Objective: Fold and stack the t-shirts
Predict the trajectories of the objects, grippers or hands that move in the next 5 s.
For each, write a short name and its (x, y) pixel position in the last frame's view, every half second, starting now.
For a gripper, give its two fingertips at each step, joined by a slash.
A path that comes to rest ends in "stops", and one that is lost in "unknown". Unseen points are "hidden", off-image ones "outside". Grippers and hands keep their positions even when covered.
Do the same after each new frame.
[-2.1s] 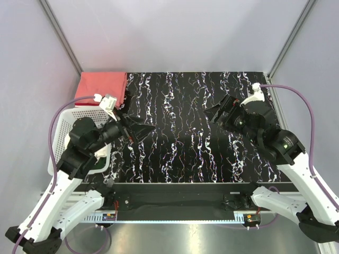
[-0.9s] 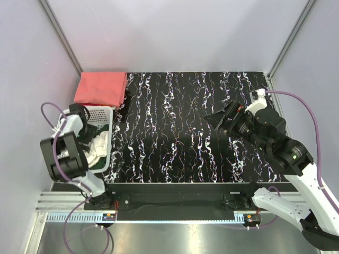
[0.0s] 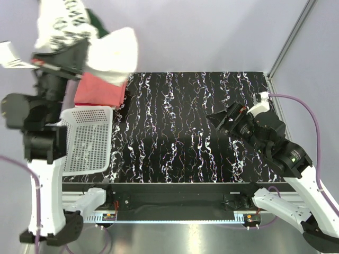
cream and green Charlie Brown t-shirt: (85, 41) (198, 113) (202, 115) (204, 115) (206, 113) (220, 119) (230, 131) (228, 131) (227, 131) (214, 85) (195, 118)
robot's left gripper: (89, 38)/(89, 37) (165, 126)/(174, 124) (174, 133)/(186, 133) (183, 129)/(194, 129) (188, 124)/(188, 124) (155, 74)/(156, 74) (181, 126)/(189, 127) (219, 128)/(229, 131) (224, 126)/(224, 126) (171, 46)/(171, 46) (162, 143)/(164, 143)
robot's right gripper: (208, 116)/(221, 122) (216, 125)/(230, 134) (228, 123)/(241, 136) (237, 118)/(246, 131) (245, 123)/(245, 123) (288, 78)/(288, 78) (261, 114)/(261, 114) (251, 129)/(251, 129) (254, 120)/(254, 120) (292, 57)/(292, 57) (252, 133)/(252, 133)

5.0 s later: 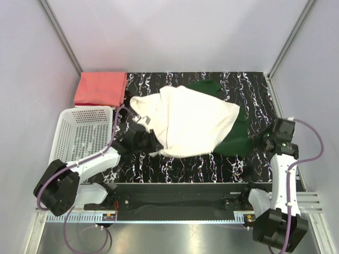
robot's left gripper: (160, 146)/(163, 146) (144, 142)/(156, 140) (144, 149)/(156, 148) (142, 157)/(152, 157) (141, 161)/(151, 161) (141, 163)/(152, 162) (142, 164)/(153, 163) (142, 168)/(152, 165) (144, 168)/(152, 160) (142, 171)/(147, 160) (146, 168)/(151, 158)
robot's right gripper: (250, 137)/(250, 137) (246, 142)/(249, 148) (250, 134)/(254, 141) (249, 138)/(252, 143) (251, 138)/(255, 144) (254, 140)/(254, 140) (272, 136)/(272, 136) (270, 143)/(270, 143) stops

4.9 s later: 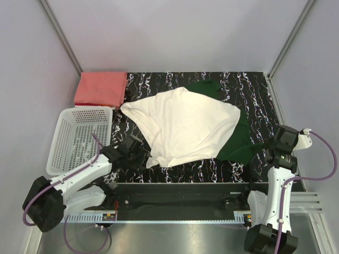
cream and green Charlie Brown t-shirt: (193, 125) (193, 125) (193, 125) (193, 125) (200, 115) (204, 112) (207, 137) (212, 102) (214, 92) (212, 136) (222, 147)
robot's left gripper: (146, 167)/(151, 157) (147, 169)/(152, 159) (148, 169)/(152, 159) (150, 165)/(151, 164) (161, 116)/(161, 116) (111, 81)/(111, 81) (129, 75)/(129, 75) (146, 39)/(146, 39) (142, 60)/(142, 60) (118, 84)/(118, 84) (146, 71)/(146, 71)
robot's right gripper: (269, 142)/(269, 142) (269, 142)/(269, 142) (269, 142)/(269, 142) (268, 141)/(268, 141) (296, 92)/(296, 92) outside (324, 58)/(324, 58) (311, 28)/(311, 28) (334, 38)/(334, 38) outside outside

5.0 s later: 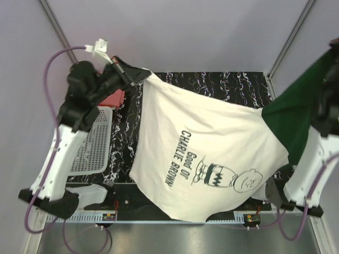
cream and green Charlie Brown t-shirt: (222, 147) (199, 136) (193, 127) (192, 129) (187, 121) (175, 115) (147, 124) (140, 125) (141, 126) (153, 120) (183, 111)
robot's left gripper: (149, 71)/(149, 71) (149, 81)/(149, 81) (144, 77)/(144, 77) (145, 75)/(145, 75) (147, 71)/(147, 71) (126, 12)/(126, 12) (143, 78)/(143, 78) (129, 82)/(129, 82) (121, 98)/(121, 98) (123, 96)/(123, 96) (130, 79)/(130, 79)
robot's right gripper: outside (263, 68)/(263, 68) (255, 60)/(255, 60) (254, 85)/(254, 85) (278, 65)/(278, 65) outside (238, 78)/(240, 82) (170, 110)/(178, 111) (160, 114)/(166, 113) (162, 115)/(162, 115) (233, 85)/(233, 85)

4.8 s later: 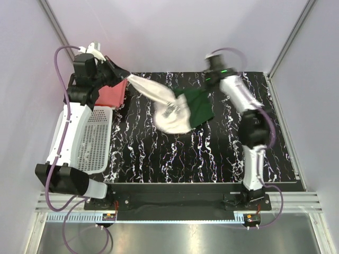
cream and green Charlie Brown t-shirt: (178, 106) (195, 122) (197, 125) (197, 125) (197, 125) (197, 125) (197, 125) (197, 125) (200, 123) (208, 116) (207, 120)
robot's left gripper: (129, 73)/(129, 73) (139, 130)/(139, 130) (143, 138)/(143, 138) (143, 137)/(143, 137) (143, 137)/(143, 137) (143, 137)/(143, 137) (143, 137)/(143, 137) (143, 136)/(143, 136) (141, 133)/(141, 133) (124, 66)/(124, 66) (105, 82)/(105, 82)
robot's right gripper: (203, 91)/(203, 91) (239, 133)/(239, 134) (239, 119)/(245, 123) (244, 104)/(247, 108) (240, 102)/(242, 108) (239, 106)/(241, 111) (238, 108)/(240, 113) (237, 109)/(239, 114) (241, 113)/(241, 113) (294, 52)/(294, 52) (338, 75)/(338, 75)

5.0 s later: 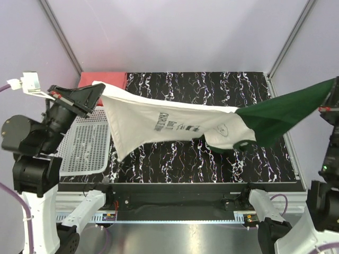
cream and green Charlie Brown t-shirt: (207, 121) (207, 113) (209, 93) (215, 72) (216, 122) (219, 135) (199, 136) (193, 133) (192, 132) (191, 136) (191, 139)
robot's left gripper: (103, 82)/(103, 82) (126, 54)/(126, 54) (128, 44)/(128, 44) (109, 46)/(109, 46) (99, 59)/(99, 59) (119, 56)/(119, 56) (139, 91)/(139, 91) (141, 80)/(141, 80) (140, 79)/(140, 79) (142, 78)/(142, 78) (140, 87)/(140, 87)
robot's right gripper: outside (328, 8)/(328, 8) (315, 12)/(315, 12) outside outside outside (252, 73)/(252, 73) (247, 66)/(247, 66) (251, 76)/(251, 76) (245, 105)/(245, 105) (248, 112)/(248, 112)

